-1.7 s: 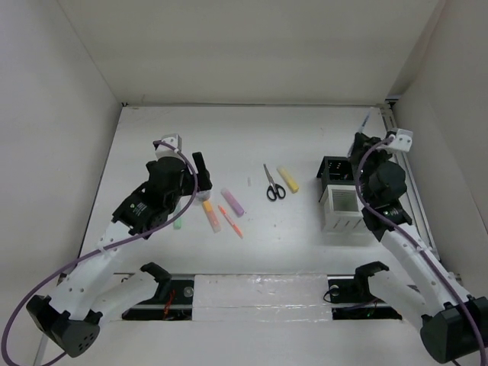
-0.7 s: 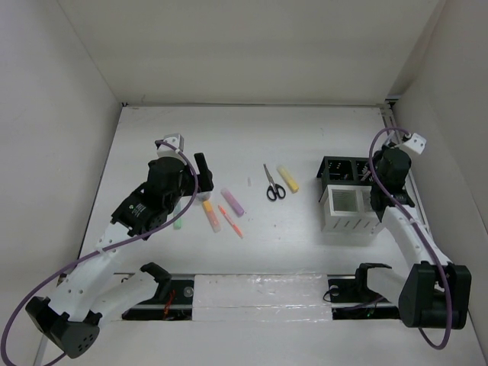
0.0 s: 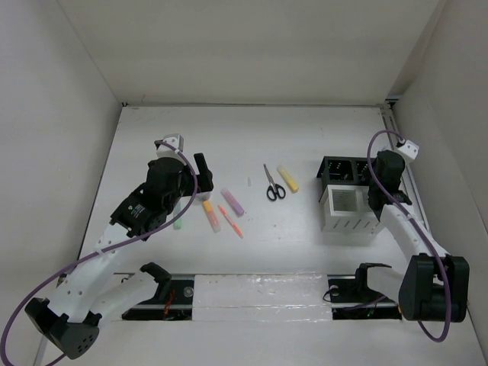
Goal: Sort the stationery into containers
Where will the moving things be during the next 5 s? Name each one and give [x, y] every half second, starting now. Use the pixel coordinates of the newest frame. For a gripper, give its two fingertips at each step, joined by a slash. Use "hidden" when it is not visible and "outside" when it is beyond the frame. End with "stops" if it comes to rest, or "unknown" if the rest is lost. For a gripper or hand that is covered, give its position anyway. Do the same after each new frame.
thin orange pen: [230, 221] [230, 221] [230, 221] [230, 221] [230, 221] [230, 221] [230, 221] [230, 221] [238, 213] [260, 193] [288, 182]
robot's left gripper: [181, 177]/[210, 173] [181, 177]/[210, 173] [180, 177]/[210, 173] [158, 176]/[186, 163] [139, 180]/[165, 161] [139, 180]/[165, 161] [140, 180]/[166, 162] [141, 180]/[166, 162] [140, 180]/[166, 162] [151, 174]/[177, 158] [220, 161]/[247, 153]
robot's right gripper: [374, 164]/[374, 164] [367, 163]/[377, 171] [360, 147]/[380, 159] [281, 150]/[305, 146] [236, 216]/[251, 205] [227, 218]/[236, 210] [224, 221]/[232, 214] [227, 221]/[229, 219] [227, 220]/[229, 219] [243, 195]/[245, 194] [309, 166]/[311, 166]

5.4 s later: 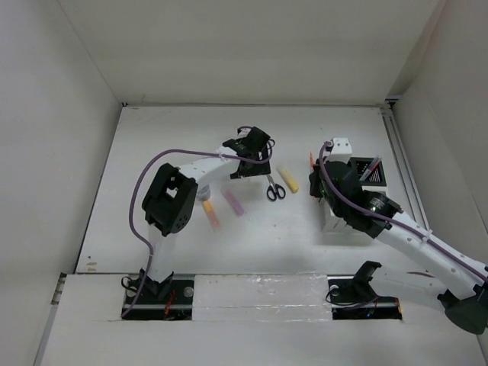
thin orange pen: [313, 175] [310, 178] [309, 179] [309, 179] [308, 180] [278, 192] [248, 189] [236, 190] [232, 187] [229, 184] [228, 183]
clear pen cap: [249, 181] [249, 181] [249, 181] [249, 181] [249, 181] hidden [213, 149] [215, 150] [216, 151] [215, 151] [212, 150]
robot's left gripper: [242, 175]/[263, 173] [242, 178]/[257, 177] [242, 181]/[253, 180] [246, 180]/[250, 180] [248, 180]/[249, 180] [237, 147]/[239, 147] [206, 146]/[208, 145] [213, 148]/[214, 148] [212, 147]/[213, 147] [213, 149]/[214, 148] [207, 147]/[208, 147]
robot's right gripper: [311, 175]/[313, 175] [308, 177]/[310, 177] [307, 177]/[310, 177] [307, 179]/[309, 178] [306, 178]/[308, 178] [281, 187]/[283, 186] [242, 191]/[244, 190] [233, 188]/[234, 186] [229, 188]/[230, 187] [226, 183]/[227, 182] [226, 183]/[227, 182]

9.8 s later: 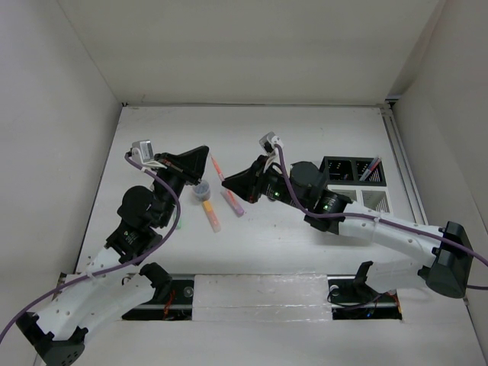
thin orange pen: [223, 181] [222, 182] [220, 184] [221, 183] [222, 181] [220, 178] [219, 173] [222, 168] stops
clear pen cap: [208, 149] [208, 149] [209, 150] [207, 149] [208, 150] [209, 150] [211, 149] [214, 143] stops
robot's left gripper: [204, 146]/[205, 146] [203, 145]/[204, 145] [204, 146]/[205, 145] [202, 145]/[203, 144] [203, 145]/[204, 145] [204, 146]/[205, 146] [209, 146]/[210, 146] [215, 140]/[216, 140] stops
robot's right gripper: [222, 182]/[223, 180] [221, 182]/[222, 181] [219, 184]/[220, 183] [221, 183]/[222, 182] [220, 182]/[221, 181] [219, 178]/[220, 177] [217, 173]/[218, 172] [221, 163]/[223, 162] stops

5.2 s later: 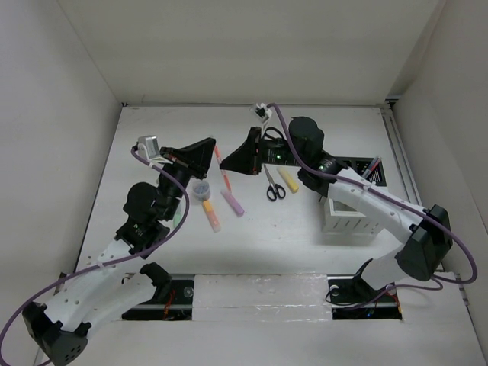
thin orange pen: [221, 165] [241, 138] [306, 131] [368, 142] [378, 148] [373, 155] hidden hidden [372, 168] stops
clear pen cap: [213, 140] [239, 115] [310, 112] [378, 125] [390, 133] [384, 140] hidden hidden [380, 159] stops
robot's left gripper: [213, 140]/[214, 140] [201, 152]/[223, 153] [168, 163]/[197, 152] [179, 177]/[209, 173] [182, 177]/[212, 174] [180, 177]/[210, 174] [178, 176]/[208, 173] [172, 177]/[202, 169] [158, 179]/[187, 166] [165, 186]/[194, 173] [164, 185]/[193, 172]
robot's right gripper: [220, 162]/[221, 161] [222, 138]/[222, 137] [324, 125]/[325, 124] [378, 140]/[380, 140] [374, 151]/[376, 152] [371, 156]/[372, 157] [360, 157]/[378, 164] [329, 127]/[354, 127] [274, 168]/[299, 160] [258, 189]/[282, 178] [270, 187]/[288, 181]

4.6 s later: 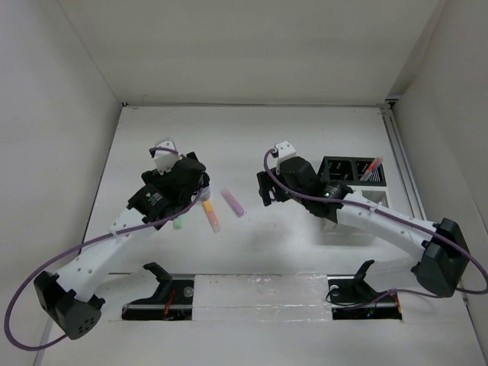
robot's left gripper: [166, 186]/[196, 174] [161, 183]/[191, 170] [167, 182]/[197, 171] [168, 182]/[198, 172] [146, 190]/[173, 172] [133, 192]/[159, 171] [137, 189]/[163, 169] [136, 189]/[163, 169] [136, 189]/[162, 169] [139, 187]/[165, 168] [143, 185]/[170, 167]
robot's right gripper: [260, 191]/[283, 181] [280, 181]/[294, 178] [287, 185]/[291, 184] [283, 190]/[290, 188] [221, 182]/[238, 172] [191, 189]/[209, 176] [194, 190]/[211, 177] [197, 192]/[209, 182] [198, 190]/[210, 180] [275, 133]/[293, 128] [331, 153]/[350, 155]

